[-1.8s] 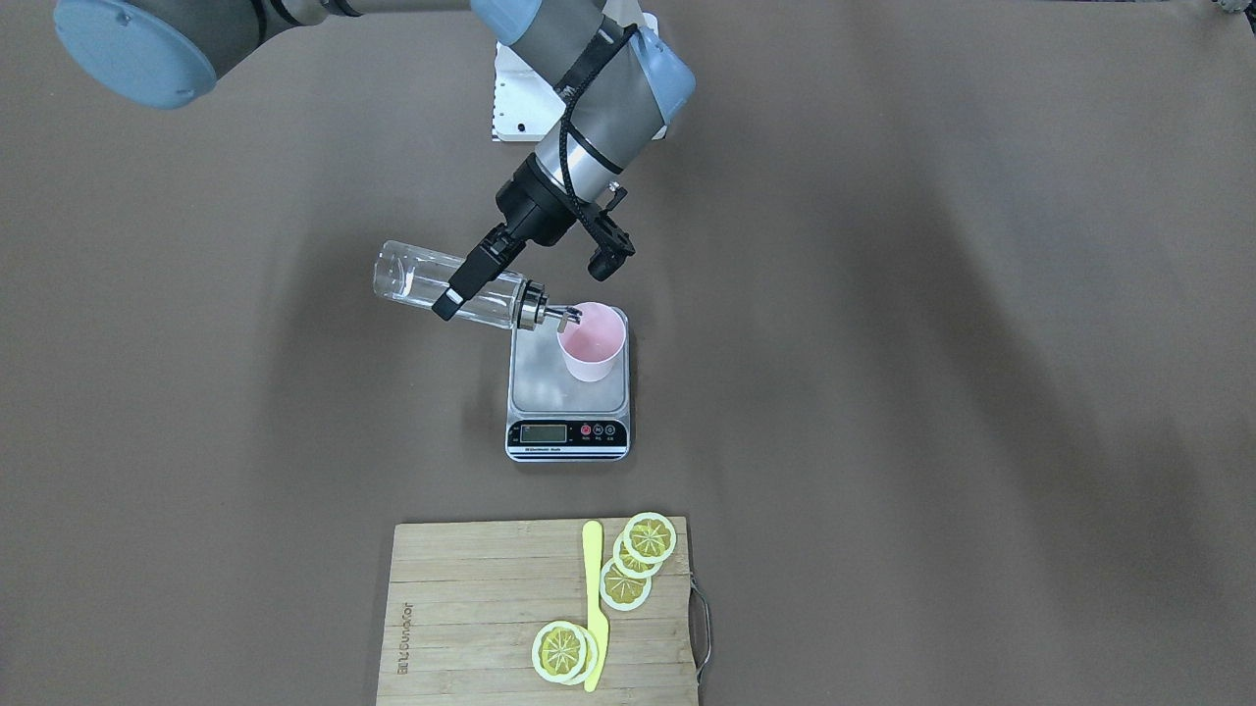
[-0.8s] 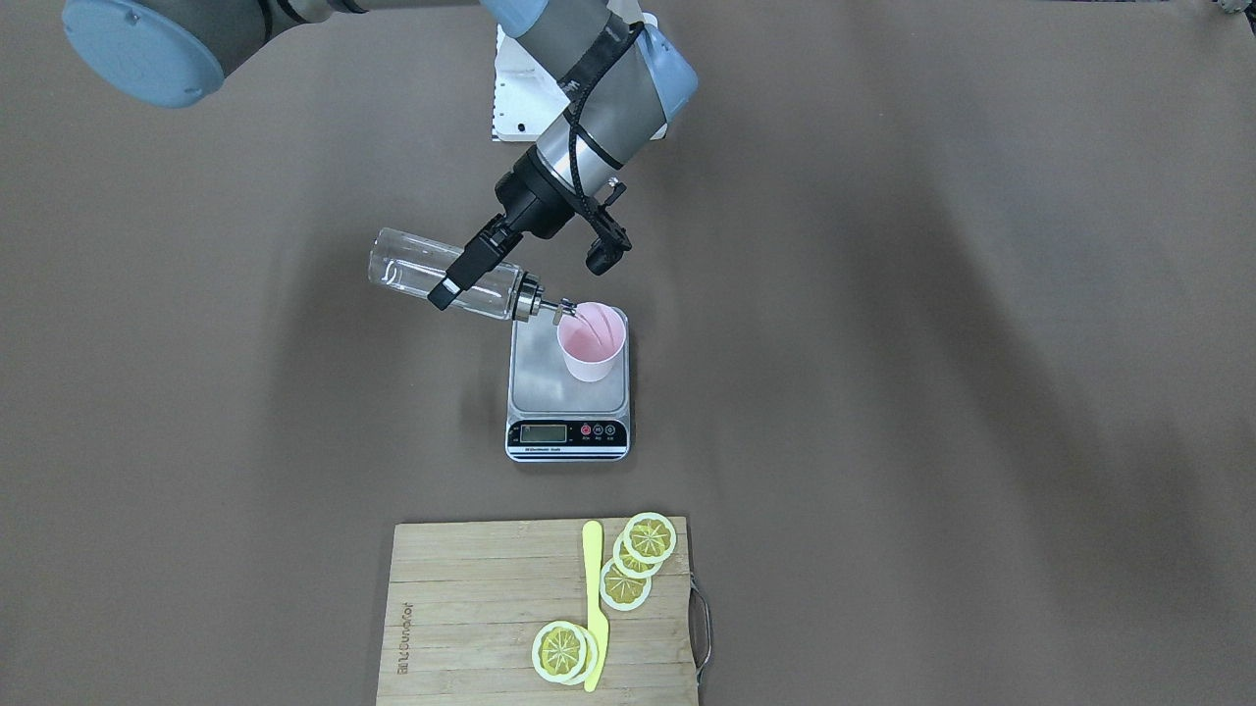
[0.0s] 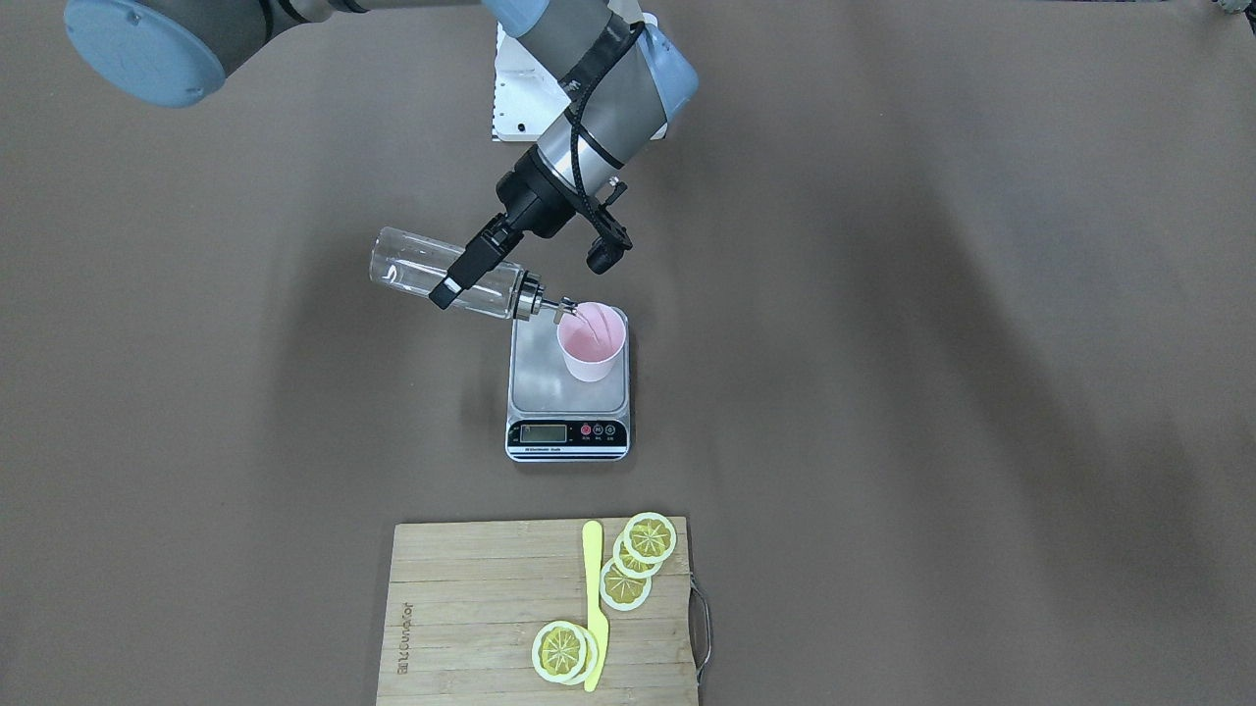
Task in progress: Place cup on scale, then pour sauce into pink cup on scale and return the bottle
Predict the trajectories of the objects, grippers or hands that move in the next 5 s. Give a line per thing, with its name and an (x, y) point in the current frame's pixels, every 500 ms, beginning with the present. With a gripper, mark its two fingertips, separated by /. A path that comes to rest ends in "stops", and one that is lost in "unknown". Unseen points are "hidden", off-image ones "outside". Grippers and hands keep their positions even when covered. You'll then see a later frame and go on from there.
clear glass bottle with metal spout: (457, 277) (465, 279) (472, 282) (479, 280) (486, 262) (493, 245) (479, 242) (448, 250) (418, 260) (400, 289) (381, 318)
black two-finger gripper: (436, 304)/(448, 273) (443, 306)/(455, 275) (450, 308)/(462, 277) (458, 305)/(469, 274) (466, 290)/(474, 258) (475, 274)/(480, 242) (463, 273)/(467, 239) (435, 285)/(439, 247) (409, 299)/(414, 255) (396, 329)/(409, 278) (383, 358)/(404, 300)

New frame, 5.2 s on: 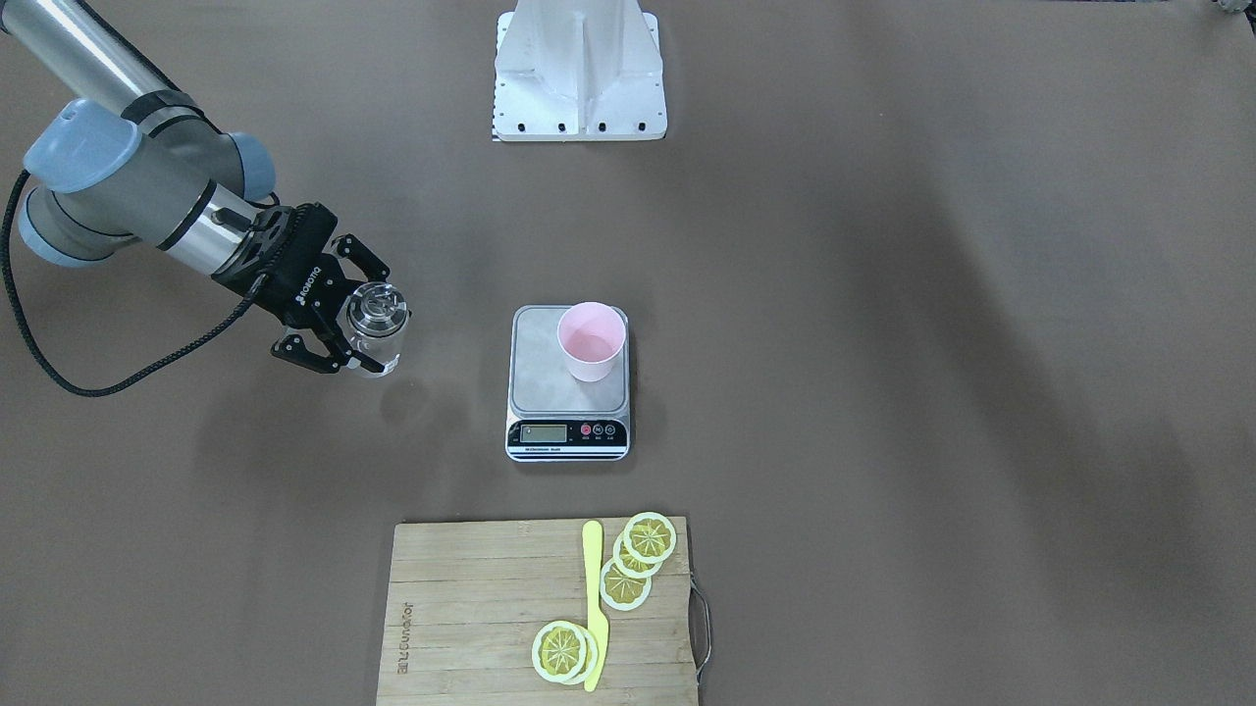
clear glass bottle with metal spout: (375, 328) (375, 320) (374, 326) (375, 335) (378, 341) (373, 349) (365, 359) (356, 368) stops
black two-finger gripper: (379, 369)/(402, 308) (382, 363)/(409, 304) (383, 369)/(411, 310) (384, 378)/(412, 319) (388, 384)/(415, 325) (383, 391)/(410, 333) (373, 399)/(401, 342) (364, 407)/(391, 350) stops

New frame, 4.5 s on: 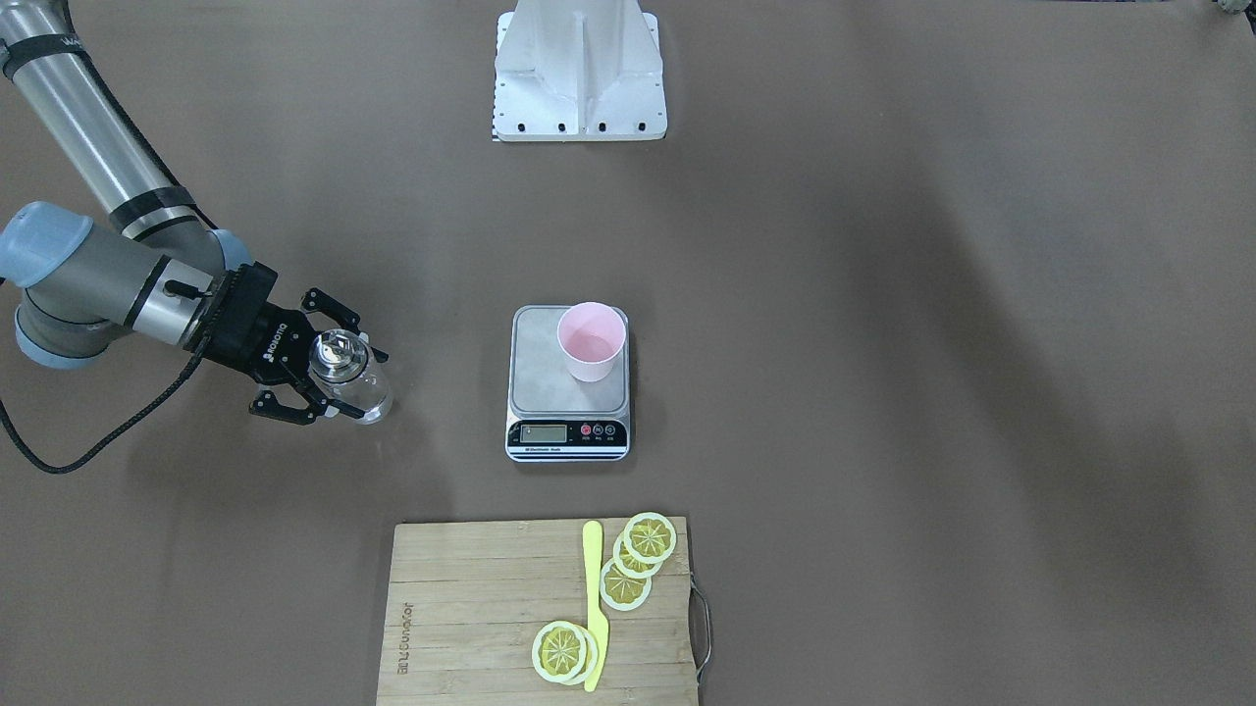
black two-finger gripper: (361, 416)/(387, 357) (360, 416)/(387, 358) (360, 416)/(387, 360) (359, 416)/(387, 361) (361, 416)/(388, 361) (363, 416)/(390, 361) (355, 419)/(386, 356) (346, 423)/(381, 350) (337, 422)/(374, 347) (318, 413)/(357, 340) (297, 404)/(338, 330)

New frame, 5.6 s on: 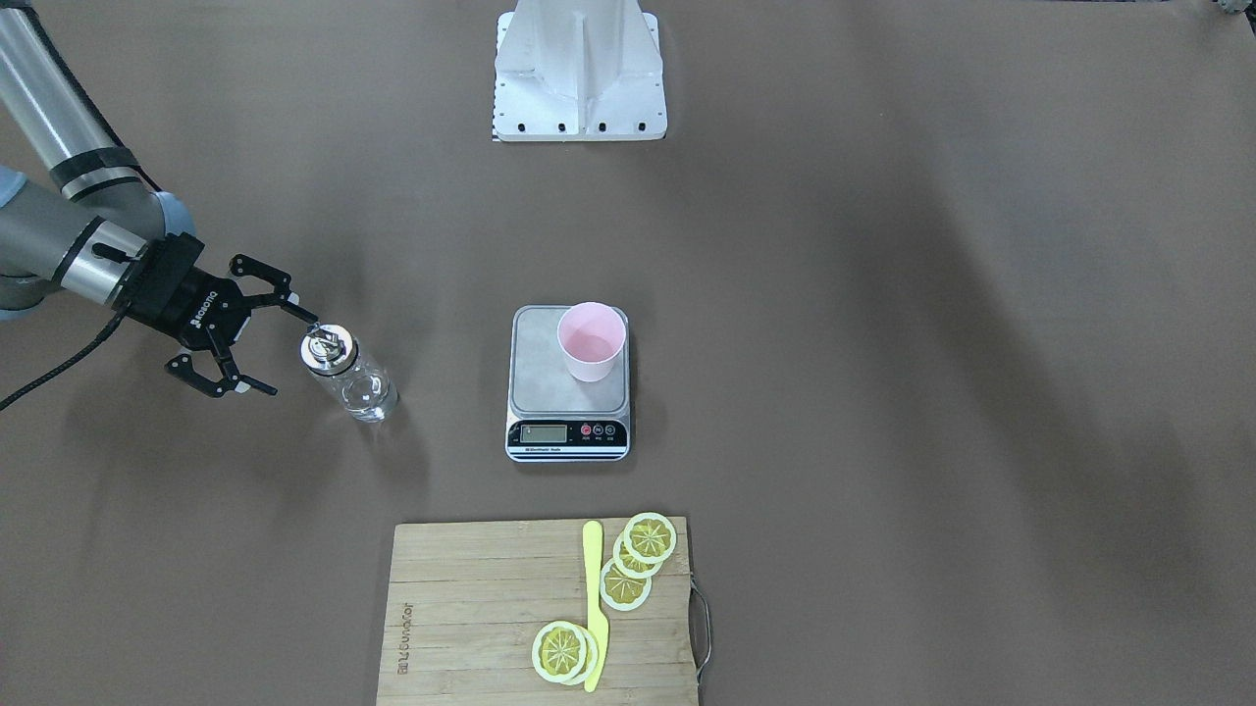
black two-finger gripper: (273, 392)/(316, 320) (157, 425)/(215, 366) (41, 457)/(114, 413) outside outside outside outside outside outside outside outside

